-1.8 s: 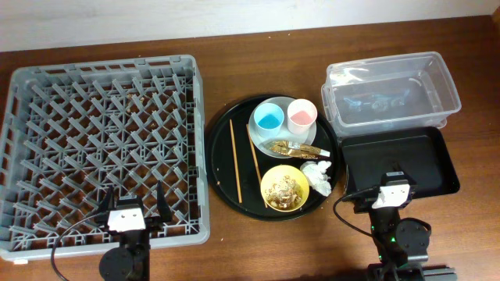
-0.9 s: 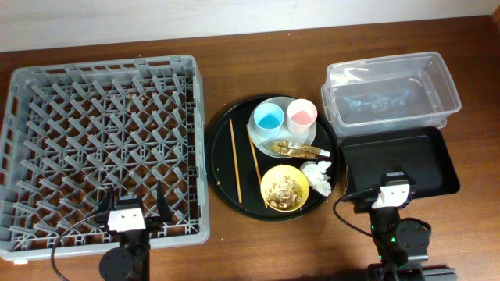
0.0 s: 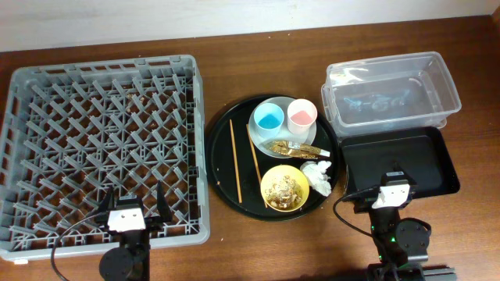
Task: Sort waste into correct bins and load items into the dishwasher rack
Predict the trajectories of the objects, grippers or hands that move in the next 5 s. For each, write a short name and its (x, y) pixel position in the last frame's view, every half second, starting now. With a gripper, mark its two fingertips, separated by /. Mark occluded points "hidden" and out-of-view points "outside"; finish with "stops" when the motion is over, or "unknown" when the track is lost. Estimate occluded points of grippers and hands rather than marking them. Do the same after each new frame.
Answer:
wooden chopstick: (236, 161) (236, 161) (236, 161) (236, 161) (236, 161) (236, 161) (236, 161) (236, 161) (236, 161) (236, 161) (214, 151)
robot's left gripper: (114, 186)/(158, 181) (114, 186)/(158, 181) (97, 175)/(149, 174) (156, 134)/(194, 152) (204, 151)/(226, 158) (195, 162)/(221, 163) (201, 164)/(216, 163) (215, 162)/(224, 162) (232, 164)/(241, 164) (232, 169)/(239, 169) (233, 161)/(233, 161)

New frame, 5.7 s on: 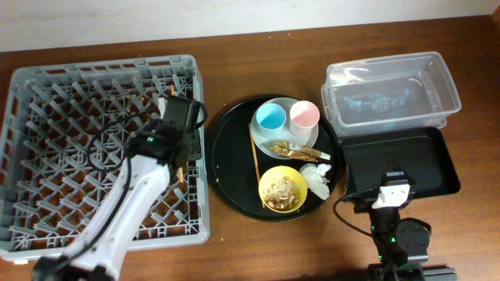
wooden chopstick: (177, 134) hidden (194, 150) stops
wooden chopstick: (257, 165) (257, 165) (257, 165) (257, 165) (256, 165) (249, 162) (232, 149) (202, 154) (186, 160) (187, 165) (187, 165)
robot's left gripper: (179, 143)/(179, 143) (181, 147)/(194, 146) (197, 142)/(226, 140) (246, 151)/(260, 151) (248, 156)/(260, 156) (253, 157)/(253, 157) (224, 134)/(224, 134) (182, 141)/(182, 141) (183, 140)/(184, 140) (187, 140)/(187, 140) (251, 156)/(255, 157)

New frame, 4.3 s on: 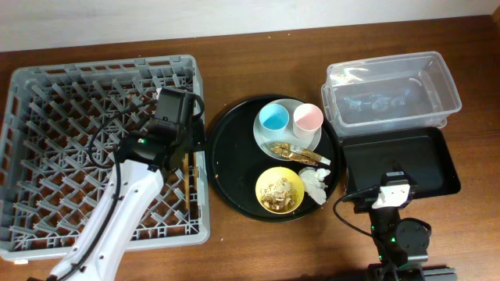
yellow bowl: (280, 190) (280, 190) (280, 190) (280, 190) (280, 190) (280, 190) (280, 190) (280, 190) (280, 190) (314, 176) (372, 153)
food scraps: (278, 195) (278, 195) (278, 195) (278, 195) (278, 195) (278, 195) hidden hidden hidden hidden (387, 155)
robot's left gripper: (188, 131)/(189, 131) (212, 140)/(214, 140) (262, 160)/(270, 162) (254, 140)/(268, 142) (243, 141)/(265, 145) (183, 153)/(211, 150) (164, 155)/(207, 152) (121, 157)/(164, 142) stops
robot's right gripper: (349, 165)/(391, 161) (349, 165)/(391, 161) (349, 165)/(391, 161) (349, 165)/(391, 161) (335, 174)/(373, 160) (328, 167)/(347, 165) (280, 192)/(301, 184) (248, 199)/(263, 190) (255, 199)/(258, 198) (253, 188)/(253, 188) (343, 138)/(343, 138)

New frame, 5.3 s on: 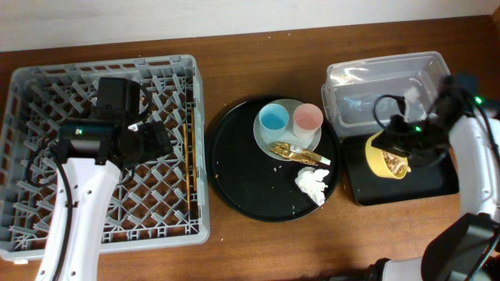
yellow bowl: (387, 155) (386, 152) (395, 146) (389, 149) (387, 153) (376, 152) (272, 178) (247, 180) (241, 181) stops
food scraps: (395, 162) (389, 172) stops
crumpled white napkin: (312, 185) (312, 185) (312, 185) (312, 185) (312, 185) (312, 185) (312, 185) (312, 185) (312, 185) (312, 185) (318, 175)
robot's right gripper: (371, 143)/(372, 143) (379, 147)/(379, 147) (403, 137)/(403, 137) (401, 138)/(401, 139) (399, 141)/(399, 141) (377, 132)/(377, 132) (250, 180)/(250, 180) (222, 191)/(239, 182) (291, 169)/(321, 164) (294, 184)/(320, 180) (307, 188)/(309, 188)

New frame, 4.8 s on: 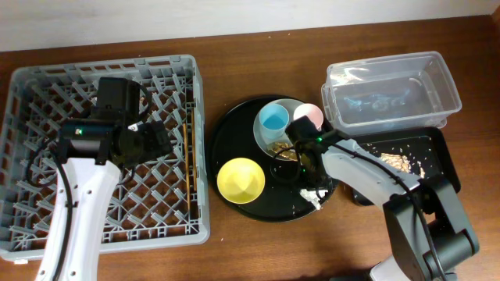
crumpled white napkin: (314, 190) (327, 145) (343, 113) (353, 104) stops
gold wrapper: (299, 155) (299, 155) (299, 155) (299, 155) (299, 155) (299, 156) (297, 158) (295, 161) (290, 166) (346, 72) hidden
robot's right gripper: (297, 186)/(318, 184) (307, 150)/(307, 150) (354, 89)/(369, 93) (339, 131)/(357, 132) (313, 159)/(330, 154) (312, 163)/(326, 158) (306, 174)/(321, 169) (308, 185)/(314, 182) (309, 201)/(310, 200) (314, 105)/(314, 105) (363, 87)/(376, 96)

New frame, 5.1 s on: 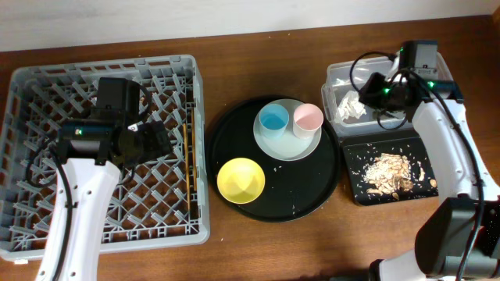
blue cup: (273, 120) hidden (266, 104) (287, 107) (281, 115) (252, 127) (236, 130) (232, 129) (212, 125) (180, 117) (148, 109)
robot's left gripper: (118, 159)/(161, 144) (118, 159)/(161, 143) (118, 159)/(161, 144) (121, 152)/(163, 137) (232, 122)/(235, 150) (245, 126)/(245, 154) (244, 130)/(244, 150) (234, 124)/(234, 142) (144, 113)/(165, 112) (136, 98)/(157, 93) (137, 113)/(158, 107)
robot's right gripper: (359, 93)/(372, 99) (254, 124)/(264, 118) (263, 125)/(263, 125) (293, 110)/(293, 110) (274, 131)/(274, 131) (250, 152)/(250, 151) (248, 150)/(246, 140) (255, 144)/(255, 144) (306, 128)/(306, 128) (316, 133)/(316, 133) (317, 134)/(317, 134)

